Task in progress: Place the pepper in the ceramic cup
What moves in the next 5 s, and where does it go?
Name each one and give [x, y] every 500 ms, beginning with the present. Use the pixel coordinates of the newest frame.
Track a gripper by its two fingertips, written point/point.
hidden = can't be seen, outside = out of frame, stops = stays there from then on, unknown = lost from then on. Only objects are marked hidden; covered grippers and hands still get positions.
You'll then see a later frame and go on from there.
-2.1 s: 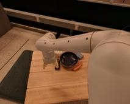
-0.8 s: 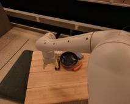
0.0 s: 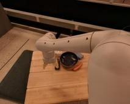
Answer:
robot's right gripper: [45, 68]/[58, 67] [47, 63]/[59, 62] [58, 53]/[69, 57] [58, 52]/[69, 57] [59, 52]/[69, 57] [59, 52]/[69, 57] [61, 51]/[71, 57] [65, 50]/[75, 56] [66, 50]/[75, 56] [67, 50]/[77, 56] [76, 51]/[83, 59]

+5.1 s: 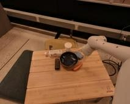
red pepper: [78, 67] [78, 67] [78, 67] [78, 67] [78, 67] [77, 67] [76, 65] [76, 61] [77, 58] [79, 56] [81, 50]
robot's right gripper: [77, 52]/[84, 60] [80, 56]/[87, 63] [80, 58]/[86, 66] [79, 61]/[86, 68] [78, 62]/[85, 69] [79, 66]/[83, 69] [80, 66]/[80, 67] [78, 60]/[79, 61] [83, 54]/[84, 55] [83, 54]/[83, 54] [87, 49]/[87, 50]

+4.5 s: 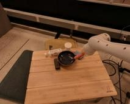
red pepper: [79, 56] [81, 50] [79, 44] [78, 43] [81, 40] [77, 40] [73, 42] [70, 43] [69, 43] [70, 42] [70, 42]
robot's right gripper: [83, 54]/[83, 54] [87, 49]/[87, 50] [82, 42]/[83, 42] [81, 41]/[82, 41] [85, 38]/[86, 38] [80, 38]/[81, 38] [75, 40]/[76, 40] [72, 41]/[73, 41] [71, 40]/[72, 40] [71, 40]/[72, 40] [72, 39]/[73, 39]

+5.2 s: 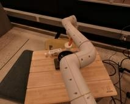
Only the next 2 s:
red pepper: [70, 42] [70, 43] [69, 43] [68, 43] [68, 43]
robot's right gripper: [72, 39]/[73, 39] [71, 40]/[72, 40] [69, 40]/[71, 40] [66, 41]/[74, 40] [64, 40]/[75, 40]

